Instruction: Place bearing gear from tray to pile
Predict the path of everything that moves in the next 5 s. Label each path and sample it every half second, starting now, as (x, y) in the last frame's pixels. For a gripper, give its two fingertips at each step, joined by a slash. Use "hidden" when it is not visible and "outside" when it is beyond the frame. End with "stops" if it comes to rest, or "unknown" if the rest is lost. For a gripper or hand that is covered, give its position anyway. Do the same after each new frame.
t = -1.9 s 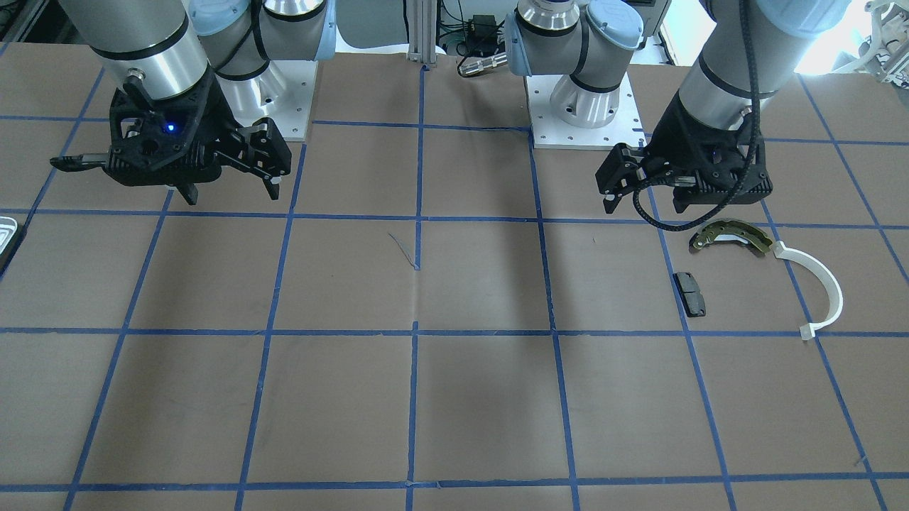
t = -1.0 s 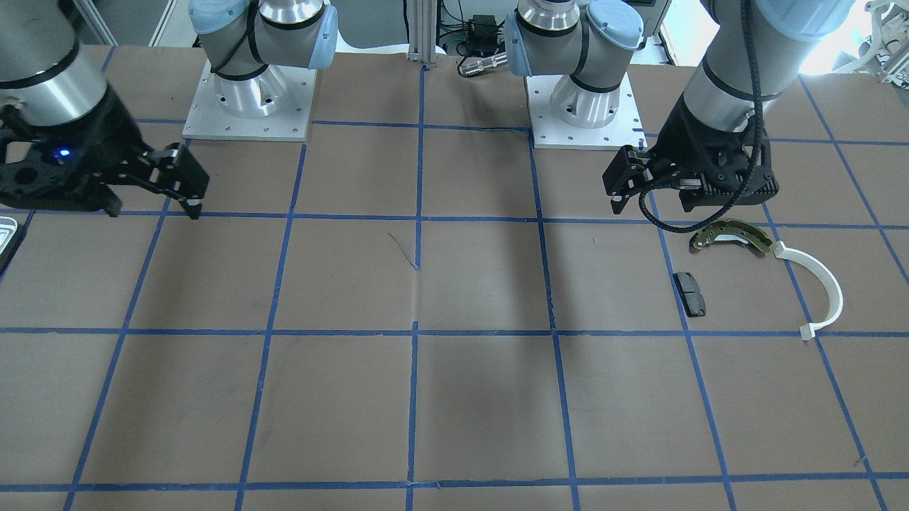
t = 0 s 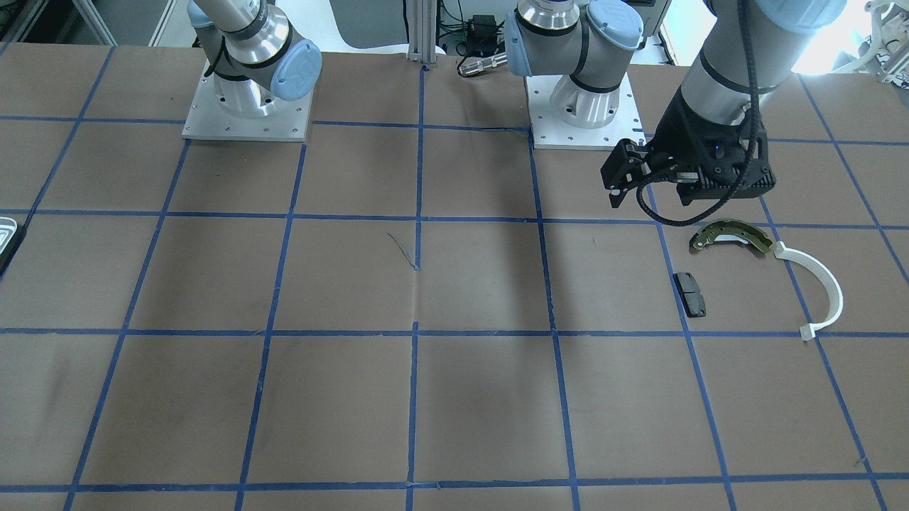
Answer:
robot's right gripper: outside outside outside outside outside outside outside outside outside (114, 312)/(96, 314) (349, 291)/(334, 293)

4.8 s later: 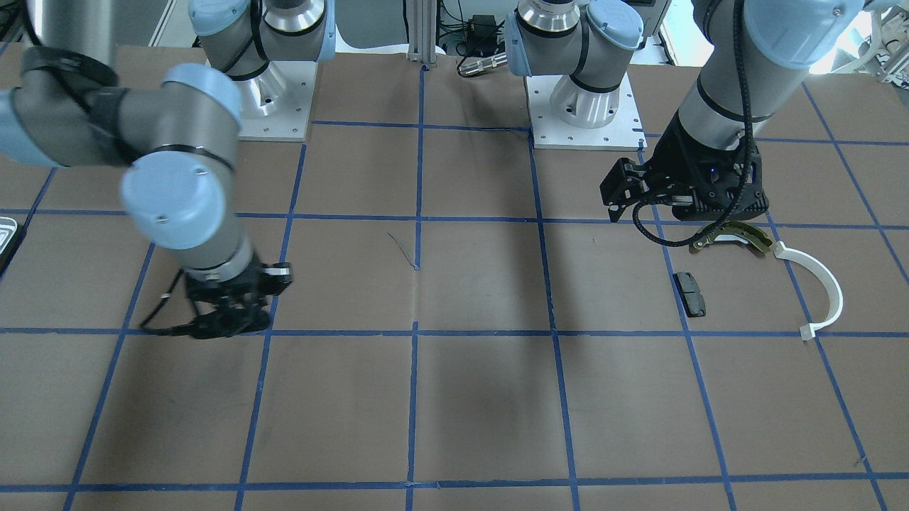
robot's left gripper: (675, 216)/(613, 217) (673, 216)/(610, 217) (665, 218)/(604, 218) (649, 219)/(588, 218) (576, 236)/(519, 234) (520, 262)/(468, 258) (492, 270)/(443, 264) (483, 277)/(436, 271) (476, 284)/(433, 278) (462, 285)/(445, 282) (472, 291)/(459, 290)
robot's right gripper: (255, 302)/(239, 305) (419, 281)/(405, 282) (456, 282)/(440, 283) (403, 304)/(352, 308) (213, 329)/(148, 334) (50, 321)/outside outside outside outside outside outside

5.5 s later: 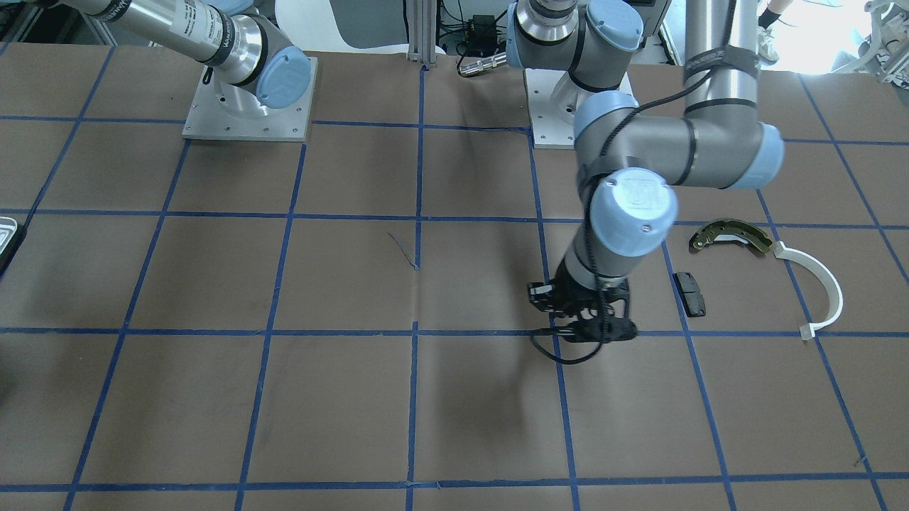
robot's left gripper: (569, 312)/(554, 312) (686, 303)/(673, 305) (732, 284)/(720, 285) (744, 282)/(733, 282) (734, 286)/(723, 285) (735, 283)/(723, 283) (759, 280)/(719, 278) (750, 278)/(703, 278) (690, 274)/(639, 274) (596, 273)/(544, 273) (518, 274)/(467, 271)
robot's right gripper: outside outside outside outside outside (145, 307)/(130, 306) (346, 292)/(333, 292) (441, 281)/(430, 280) (432, 295)/(399, 296) (319, 291)/(254, 295) (271, 238)/(192, 239)

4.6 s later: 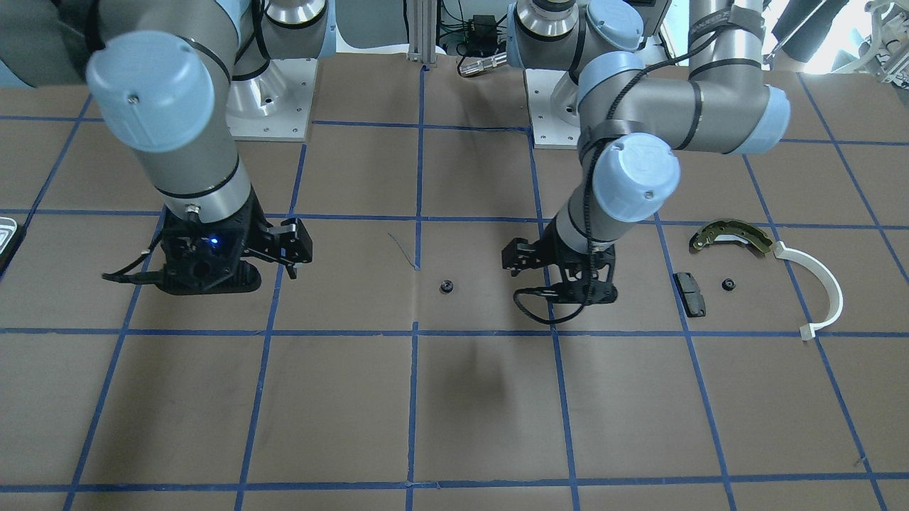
robot's left gripper: (570, 271)/(518, 271) (507, 275)/(457, 272) (485, 280)/(437, 277) (478, 283)/(433, 279) (470, 283)/(435, 280) (460, 286)/(448, 284) (512, 296)/(499, 294) (647, 298)/(634, 297) (745, 279)/(733, 278) (758, 275)/(747, 274) (752, 282)/(740, 281)
robot's right gripper: (296, 277)/(225, 280) (269, 227)/(190, 228) (267, 213)/(188, 215) (269, 203)/(190, 205) (271, 206)/(194, 211) (267, 208)/(190, 212) (266, 210)/(190, 214) (265, 214)/(188, 218) (267, 210)/(190, 214) (279, 197)/(207, 203) (269, 198)/(195, 199)

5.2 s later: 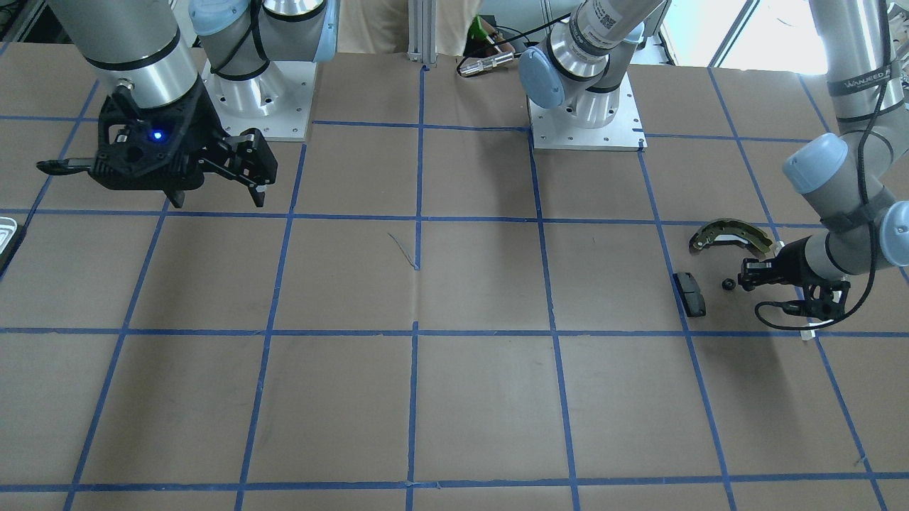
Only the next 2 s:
robot's left gripper: (750, 281)/(738, 280) (749, 279)/(734, 277) (779, 278)/(733, 273) (756, 267)/(701, 258) (668, 215)/(604, 206)
robot's right gripper: (255, 204)/(180, 203) (239, 196)/(162, 190) (255, 190)/(183, 185) stops

